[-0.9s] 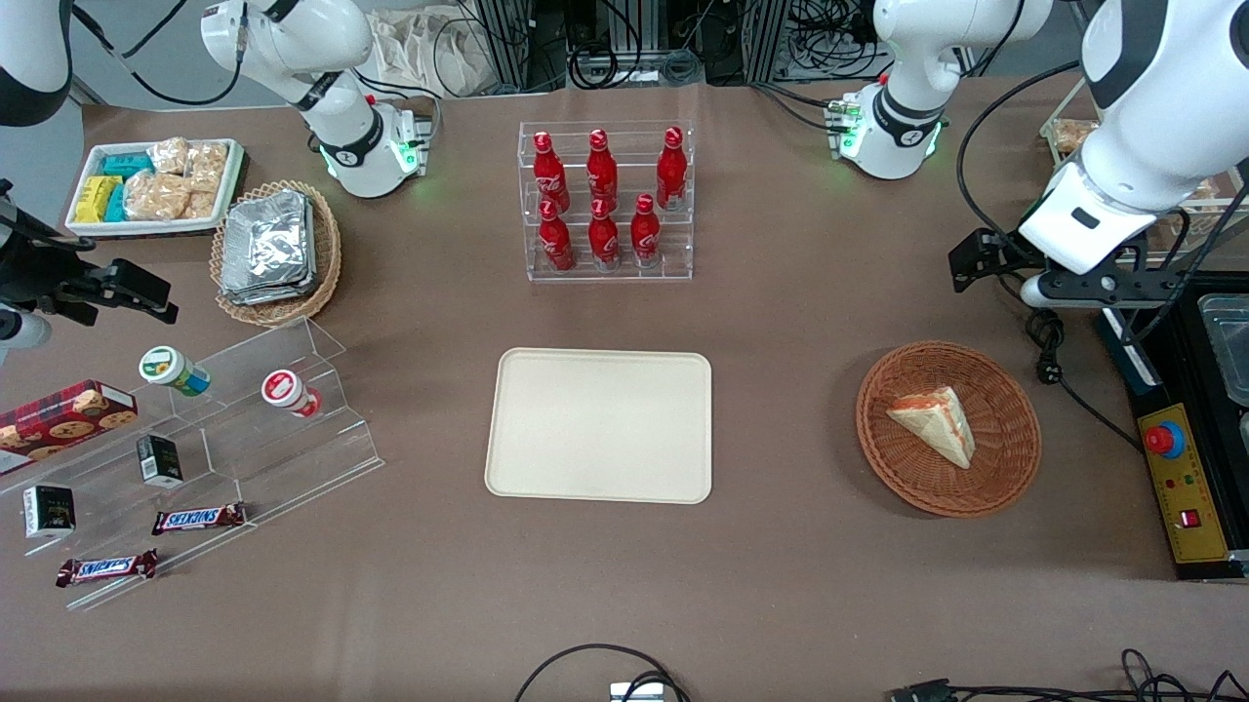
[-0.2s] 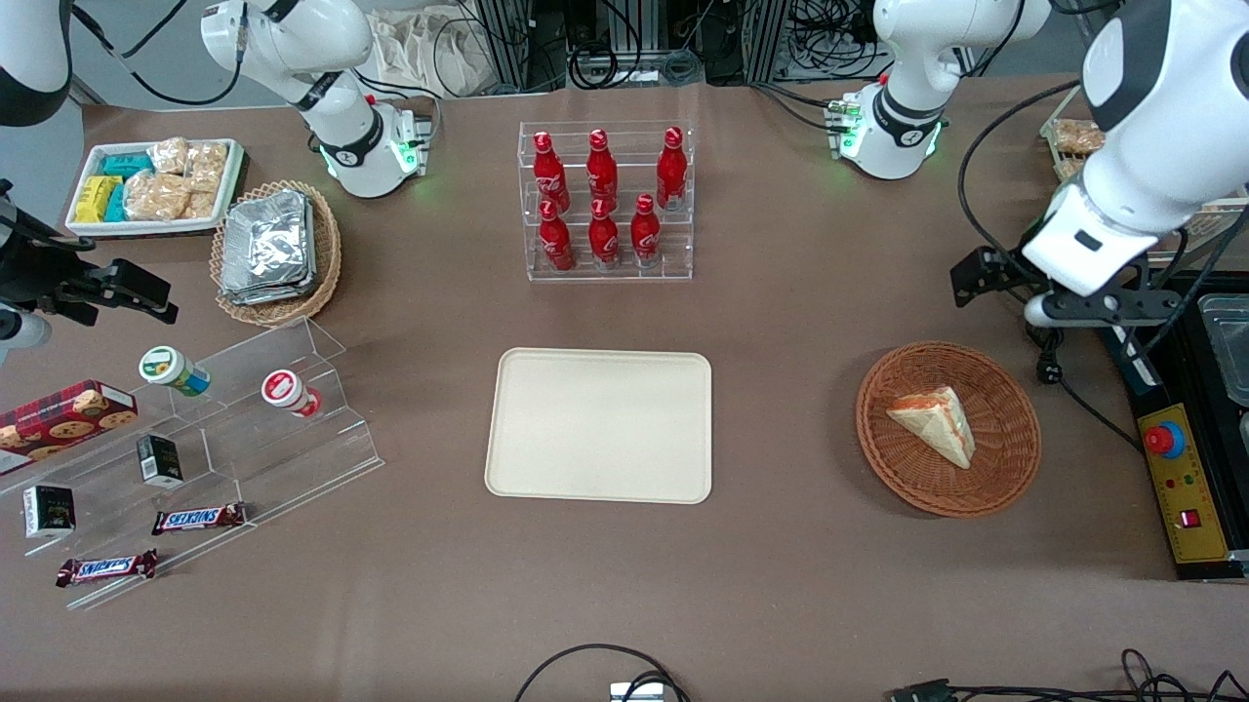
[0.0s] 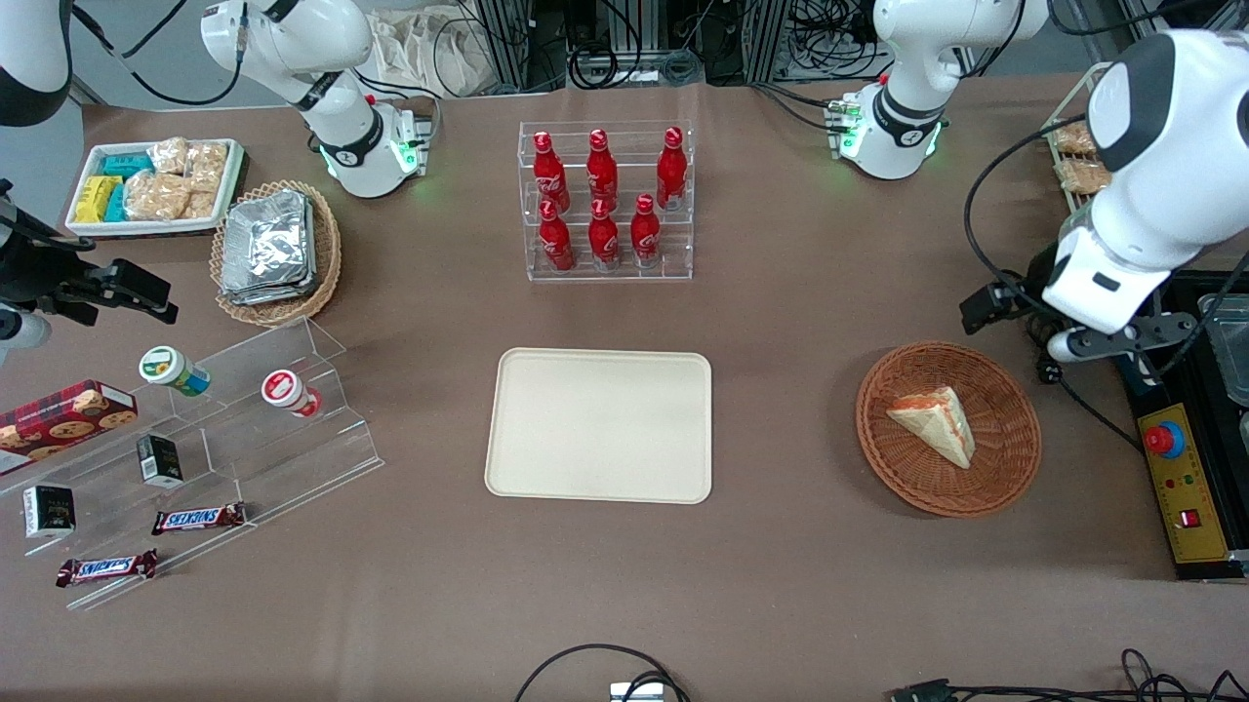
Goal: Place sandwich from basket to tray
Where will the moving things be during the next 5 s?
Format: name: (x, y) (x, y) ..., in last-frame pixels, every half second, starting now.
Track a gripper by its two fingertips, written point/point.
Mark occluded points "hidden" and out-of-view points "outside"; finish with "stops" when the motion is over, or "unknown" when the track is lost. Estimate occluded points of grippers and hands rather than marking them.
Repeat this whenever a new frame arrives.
triangular sandwich: (937, 423) (937, 423) (937, 423) (937, 423) (937, 423) (925, 407) (913, 391) (902, 374) (813, 368) (740, 390) (709, 411)
gripper: (969, 330)/(1036, 316) (967, 382)/(1016, 347) (948, 406)/(988, 372) (932, 424)/(970, 391) (918, 433)/(952, 400) (926, 425)/(937, 414) (946, 402)/(952, 396) (901, 350)/(911, 347) (800, 320)/(812, 319) (740, 357)/(751, 358) (690, 395)/(699, 396)

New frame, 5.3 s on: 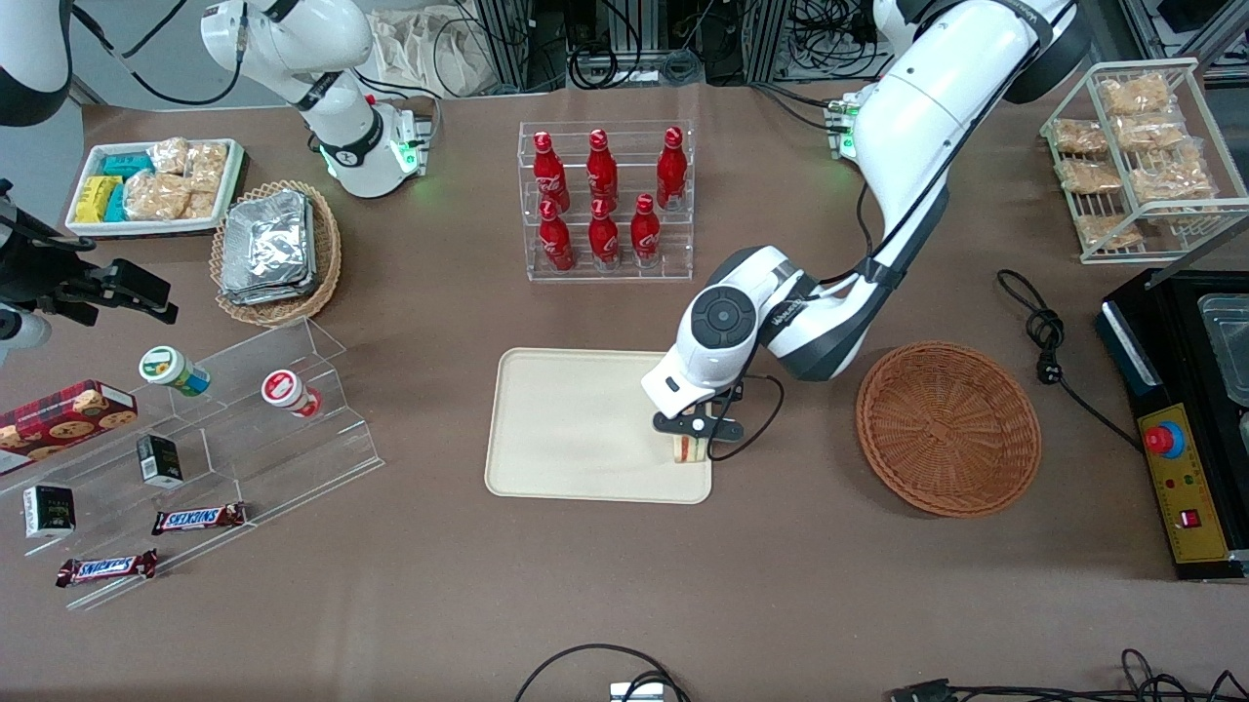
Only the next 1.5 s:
gripper: (688, 400)/(699, 402) (674, 394)/(721, 399) (742, 390)/(806, 392) (848, 366)/(919, 371)

